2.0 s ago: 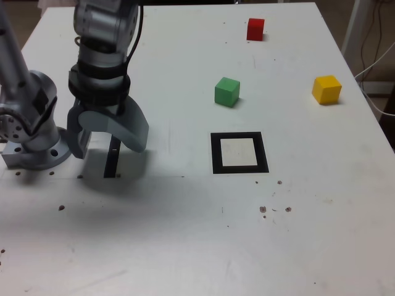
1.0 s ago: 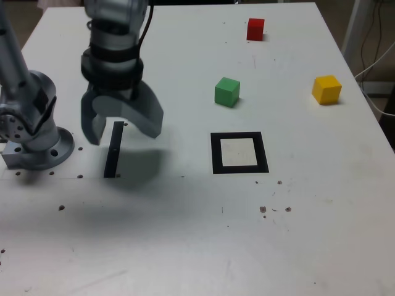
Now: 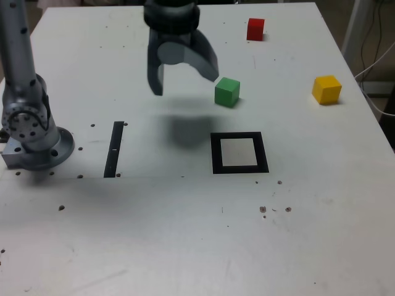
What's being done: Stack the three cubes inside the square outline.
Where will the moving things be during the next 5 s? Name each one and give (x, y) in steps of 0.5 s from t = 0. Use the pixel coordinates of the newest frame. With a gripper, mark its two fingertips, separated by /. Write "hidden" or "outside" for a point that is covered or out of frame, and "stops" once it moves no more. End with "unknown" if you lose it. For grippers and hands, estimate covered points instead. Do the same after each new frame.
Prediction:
red cube: (256, 30) (256, 30) (256, 30) (256, 30) (256, 30) (256, 30) (256, 30) (256, 30) (255, 30) (256, 28) (257, 21)
gripper: (214, 92)/(163, 87) (228, 74)/(180, 68) (245, 55)/(199, 49) (260, 37)/(217, 33) (269, 28)/(228, 26) (278, 26)/(238, 23) (279, 30)/(241, 26) (277, 37)/(244, 33) (261, 35)/(247, 34) stops

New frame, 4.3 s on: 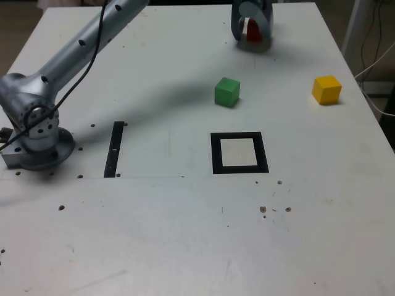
red cube: (255, 30) (257, 24) (259, 17) (260, 11) (262, 12) (249, 20) (232, 35) (227, 62) (225, 93) (229, 112) (235, 128)
gripper: (262, 36)/(249, 34) (262, 36)/(249, 34) (265, 28)/(252, 26) (273, 18)/(259, 17) (276, 21)/(260, 19) (262, 31)/(244, 29) (242, 44)/(223, 42) (229, 79)/(211, 77) (236, 108)/(217, 107) (242, 135)/(223, 133) (246, 151)/(227, 149)

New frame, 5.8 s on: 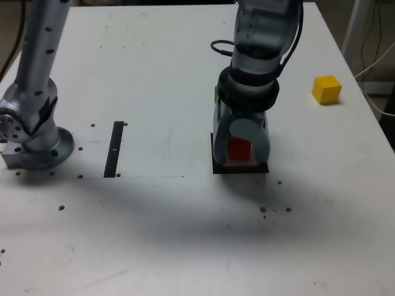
yellow cube: (327, 90) (327, 90) (327, 90) (327, 90) (327, 90) (327, 90) (327, 90) (326, 90) (321, 91) (309, 94) (278, 92)
gripper: (280, 160)/(225, 153) (275, 150)/(220, 144) (281, 105)/(226, 98) (317, 92)/(262, 86) (347, 83)/(295, 83) (353, 85)/(306, 90) (347, 94)/(307, 100) (325, 97)/(312, 99) (326, 97)/(313, 99) (320, 94)/(306, 95) (294, 83)/(278, 83)

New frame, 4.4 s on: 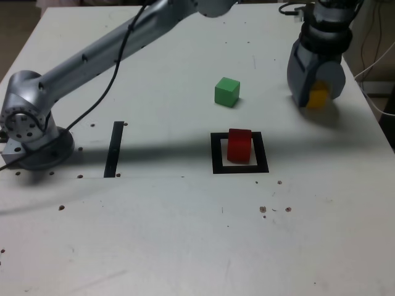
yellow cube: (315, 94) (284, 93) (253, 91) (241, 97) (240, 110) (240, 122) (240, 125) stops
gripper: (321, 98)/(307, 99) (300, 83)/(284, 83) (262, 90)/(245, 89) (238, 111)/(221, 111) (243, 122)/(226, 122) (249, 133)/(232, 132) (263, 136)/(233, 135) (281, 135)/(225, 131) (272, 114)/(216, 112) (252, 88)/(200, 87) (253, 86)/(204, 84)

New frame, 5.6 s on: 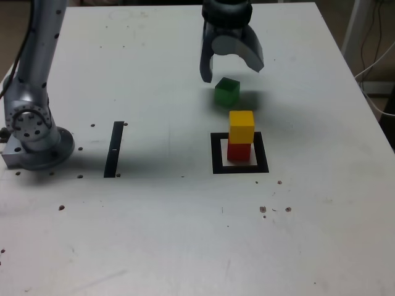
green cube: (227, 92) (227, 92) (227, 92) (227, 92) (225, 92) (223, 88) (225, 79) (224, 72) (230, 76) (234, 90) (238, 102)
gripper: (258, 81)/(212, 75) (258, 84)/(213, 71) (251, 96)/(210, 82) (244, 102)/(212, 91) (229, 98)/(215, 93) (231, 98)/(218, 94) (234, 85)/(220, 82) (233, 74)/(217, 71) (240, 83)/(222, 80) (241, 98)/(223, 95) (247, 109)/(229, 106)

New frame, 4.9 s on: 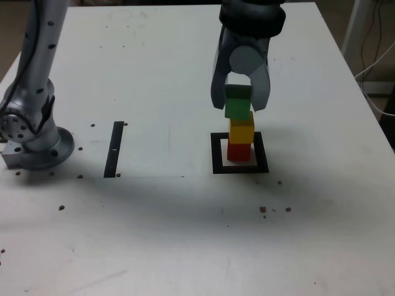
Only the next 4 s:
green cube: (238, 102) (241, 104) (242, 105) (243, 106) stops
gripper: (247, 109)/(229, 105) (250, 111)/(232, 107) (259, 113)/(233, 108) (285, 116)/(229, 105) (277, 93)/(217, 84) (232, 84)/(173, 77) (183, 113)/(126, 105) (147, 132)/(92, 122) (142, 141)/(89, 132)

